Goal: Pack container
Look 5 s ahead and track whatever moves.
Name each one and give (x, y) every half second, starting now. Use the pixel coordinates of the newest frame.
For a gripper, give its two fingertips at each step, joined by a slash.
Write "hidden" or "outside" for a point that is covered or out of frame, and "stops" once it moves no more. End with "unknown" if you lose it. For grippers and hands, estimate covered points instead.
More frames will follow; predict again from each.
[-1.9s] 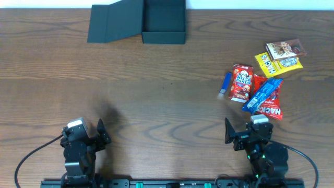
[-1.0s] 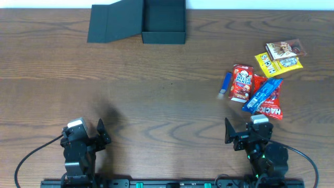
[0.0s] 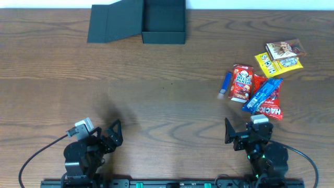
dark green box with open lid: (139, 21) (139, 21) (139, 21) (139, 21) (139, 21) (139, 22) (138, 31) (138, 38) (138, 38) (138, 38) (140, 39)
robot's left gripper: (101, 127)/(119, 120) (107, 103)/(126, 103) (128, 45)/(150, 41) (146, 21)/(166, 15) (149, 13)/(170, 12) (153, 26)/(174, 27) (146, 43)/(167, 47) (139, 41)/(160, 47) (155, 47)/(176, 50) (147, 59)/(166, 51) (154, 65)/(159, 62)

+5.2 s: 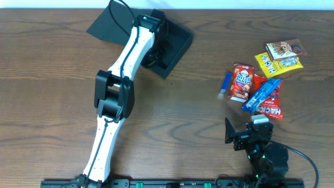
dark green box with open lid: (142, 39) (154, 49) (176, 56) (174, 56) (172, 56) (169, 56) stops
robot's left gripper: (152, 66)/(153, 66) (146, 78)/(147, 78) (151, 80)/(152, 80) (133, 78)/(153, 81) (131, 72)/(151, 75) (123, 55)/(146, 56) (129, 46)/(155, 44) (131, 44)/(158, 44) (132, 40)/(159, 40) (134, 35)/(161, 36) (133, 36)/(160, 37)
robot's right gripper: (227, 119)/(254, 114) (227, 119)/(254, 114) (227, 119)/(254, 114) (227, 119)/(254, 114) (227, 119)/(254, 114) (227, 119)/(254, 114) (227, 119)/(254, 114) (231, 110)/(243, 117) (237, 103)/(247, 111) (261, 53)/(280, 68) (286, 17)/(300, 39)

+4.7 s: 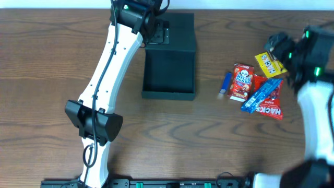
brown Pocky box: (285, 50) (285, 50) (285, 49) (284, 48) (284, 47) (280, 44) (276, 41) (247, 44) (208, 52) (168, 59) (163, 71)
robot's left gripper: (135, 34)/(161, 35) (130, 38)/(157, 39) (124, 38)/(151, 39) (123, 38)/(150, 40) (123, 38)/(150, 40) (123, 39)/(150, 41) (123, 39)/(150, 41) (104, 36)/(131, 36) (69, 37)/(96, 31) (68, 36)/(95, 30) (70, 35)/(97, 29)
robot's right gripper: (271, 35)/(290, 53) (289, 24)/(299, 47) (287, 32)/(291, 55) (280, 36)/(284, 58) (277, 39)/(280, 56) (276, 43)/(278, 51) (274, 40)/(276, 45) (263, 23)/(265, 27) (198, 36)/(201, 37) (166, 60)/(169, 61) (164, 72)/(169, 74)

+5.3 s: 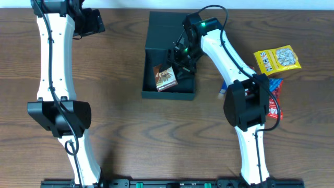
brown Pocky box: (165, 78) (166, 77) (166, 77) (166, 77) (165, 76) (161, 74) (157, 73) (154, 73) stops
robot's left gripper: (71, 35)/(98, 28) (73, 35)/(99, 28) (74, 35)/(100, 28) (75, 35)/(100, 28) (74, 34)/(100, 27) (76, 34)/(101, 27) (76, 34)/(102, 27) (76, 34)/(102, 27) (76, 34)/(102, 27) (80, 39)/(105, 32) (99, 42)/(123, 37)
robot's right gripper: (160, 71)/(176, 79) (177, 68)/(186, 70) (184, 76)/(184, 76) (183, 81)/(183, 81) (174, 83)/(174, 83) (173, 79)/(173, 79) (167, 73)/(167, 73) (163, 78)/(163, 78) (163, 79)/(163, 79) (198, 37)/(198, 37) (268, 31)/(278, 35)

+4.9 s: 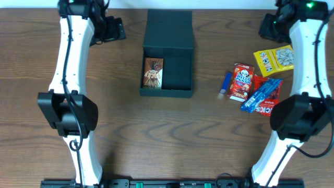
yellow Hacks candy bag: (277, 61) (277, 61) (277, 61) (277, 61) (278, 60) (281, 58) (273, 58) (239, 63) (205, 69) (178, 73) (177, 75)
robot's left gripper: (97, 41)/(122, 36) (102, 42)/(126, 37) (102, 43)/(126, 38) (102, 43)/(126, 38) (102, 43)/(126, 38) (102, 43)/(126, 38) (102, 42)/(126, 37) (91, 39)/(116, 34) (73, 41)/(97, 33) stops
robot's right gripper: (265, 33)/(271, 35) (281, 27)/(305, 39) (275, 39)/(289, 58) (270, 46)/(282, 64) (272, 50)/(280, 64) (277, 55)/(277, 55) (274, 44)/(274, 44) (224, 31)/(224, 31) (178, 63)/(178, 63) (174, 71)/(174, 71) (165, 70)/(186, 67)

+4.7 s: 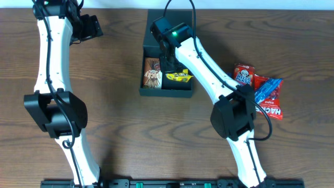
red Hacks candy bag: (268, 97) (268, 97) (268, 97) (268, 97) (268, 97) (268, 97) (268, 97) (268, 97) (266, 96) (267, 85) (261, 56)
blue Oreo pack: (262, 96) (262, 96) (262, 96) (262, 96) (262, 96) (261, 96) (260, 96) (254, 92) (247, 91) (243, 90) (243, 90)
red Hello Panda pack: (241, 83) (241, 83) (241, 83) (241, 83) (241, 83) (241, 83) (241, 83) (239, 82) (231, 80) (225, 78) (225, 78)
small blue snack stick: hidden hidden (225, 85) hidden (225, 85) (225, 85) (225, 85) (224, 85) (218, 83) (212, 81) (212, 81)
robot's right gripper: (174, 70)/(176, 70) (173, 68)/(175, 68) (172, 82)/(172, 82) (174, 86)/(174, 86) (223, 41)/(223, 41) (290, 54)/(290, 54) (278, 92)/(279, 92) (269, 93)/(283, 99) (268, 93)/(268, 93) (269, 89)/(269, 89) (281, 46)/(281, 46)

